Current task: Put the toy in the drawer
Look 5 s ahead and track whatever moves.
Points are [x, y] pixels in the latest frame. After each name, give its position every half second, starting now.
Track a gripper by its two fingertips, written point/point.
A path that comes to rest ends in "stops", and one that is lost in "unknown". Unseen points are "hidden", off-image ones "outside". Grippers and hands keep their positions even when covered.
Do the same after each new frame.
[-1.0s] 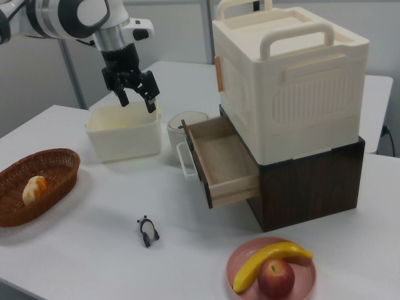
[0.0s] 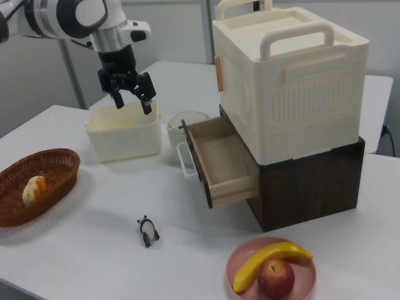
toy penguin: [148, 231] [148, 231] [148, 231] [148, 231] [148, 231] [149, 231] [149, 230] [148, 217] [144, 185] [139, 153] [167, 141]
robot gripper: [120, 107]/[148, 113] [120, 142]/[150, 142] [120, 178]/[153, 172] [121, 213]/[157, 201] [128, 229]/[163, 216] [135, 236]/[164, 225] [141, 235]/[161, 227] [143, 221]/[157, 215] [138, 189]/[153, 184] [134, 158]/[148, 152] [161, 146]/[176, 140]

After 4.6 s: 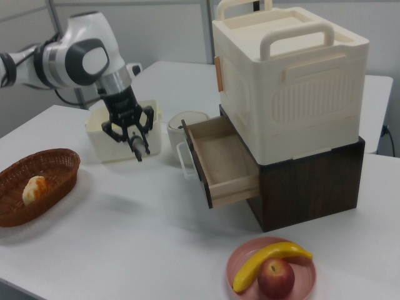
toy penguin: [138, 146] [174, 139] [206, 136] [221, 149] [218, 152] [216, 157] [213, 163] stops
robot gripper: [133, 151]/[148, 146] [168, 144]/[183, 139] [199, 142]/[215, 136] [215, 156]/[231, 151] [213, 159]/[229, 155] [208, 158]/[226, 155] [201, 156]/[222, 152] [197, 150]/[216, 146] [172, 137]/[192, 136] [139, 121]/[161, 124] [111, 108]/[135, 113]

